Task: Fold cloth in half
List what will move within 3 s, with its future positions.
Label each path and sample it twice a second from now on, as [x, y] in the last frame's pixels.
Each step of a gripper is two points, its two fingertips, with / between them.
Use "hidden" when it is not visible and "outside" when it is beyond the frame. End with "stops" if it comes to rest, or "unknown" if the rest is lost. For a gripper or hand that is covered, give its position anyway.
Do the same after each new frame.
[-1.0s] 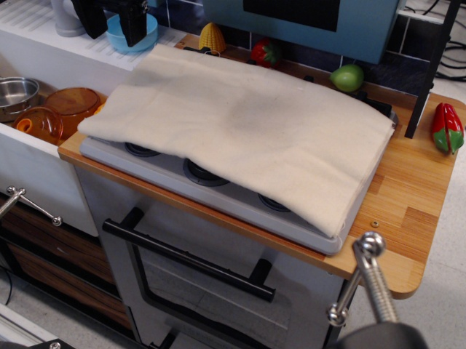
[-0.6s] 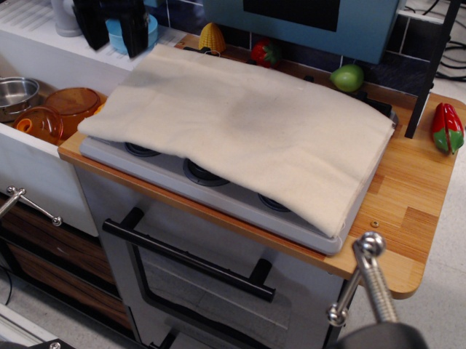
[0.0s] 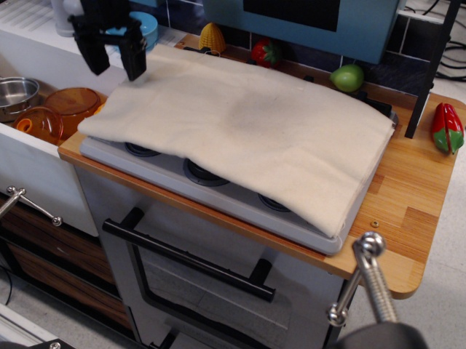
cream cloth: [246, 128] [246, 128] [248, 129] [248, 129] [264, 127] [289, 145] [315, 164]
black robot gripper: [100, 73]/[135, 79] [108, 91]/[140, 96] [122, 87]/[141, 97] [129, 78]/[148, 90] [189, 36]/[206, 49] [255, 82]/[273, 92] [321, 128]/[340, 134]

